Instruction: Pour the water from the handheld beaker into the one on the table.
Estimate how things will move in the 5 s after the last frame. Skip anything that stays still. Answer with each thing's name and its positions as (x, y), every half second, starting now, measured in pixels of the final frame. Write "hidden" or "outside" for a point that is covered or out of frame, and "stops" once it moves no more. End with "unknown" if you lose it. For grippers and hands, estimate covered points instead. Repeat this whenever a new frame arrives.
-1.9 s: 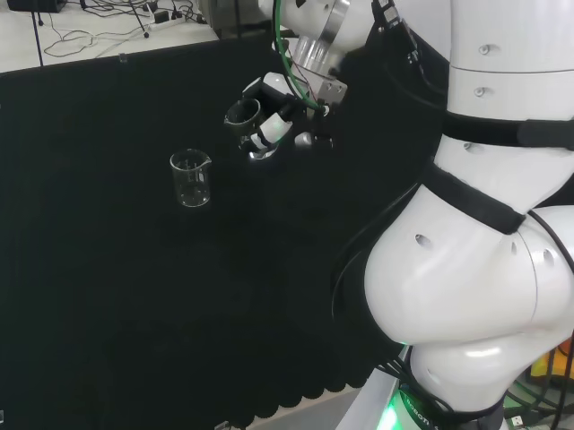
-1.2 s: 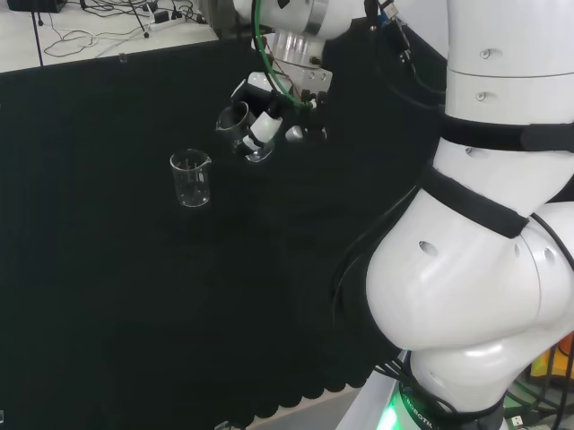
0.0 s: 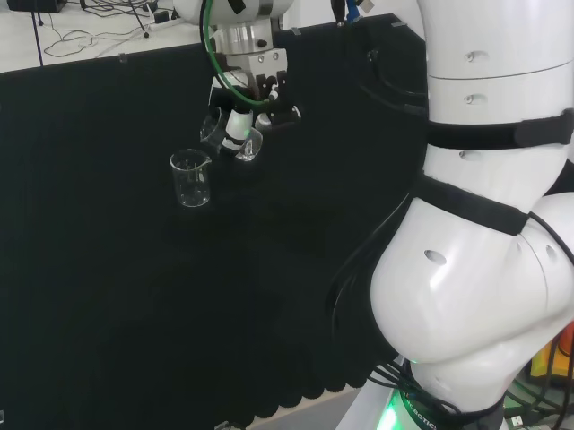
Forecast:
clear glass beaker: (231, 135) (230, 134) (226, 135) (224, 136) (222, 138) (221, 137) (221, 137) (220, 137) (219, 137) (217, 137) (215, 135)

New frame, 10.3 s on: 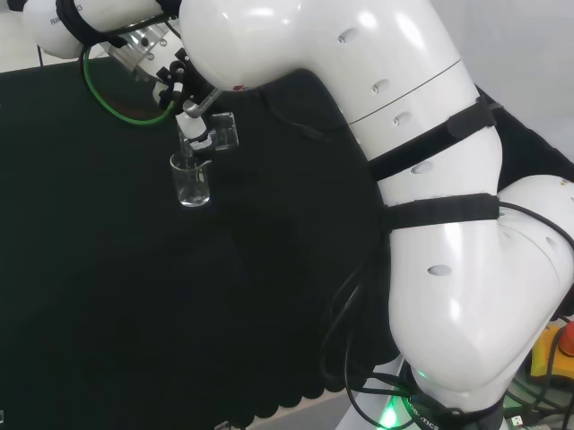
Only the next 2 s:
robot's hand: (204, 145) (204, 144) (203, 141) (199, 136) (199, 134)

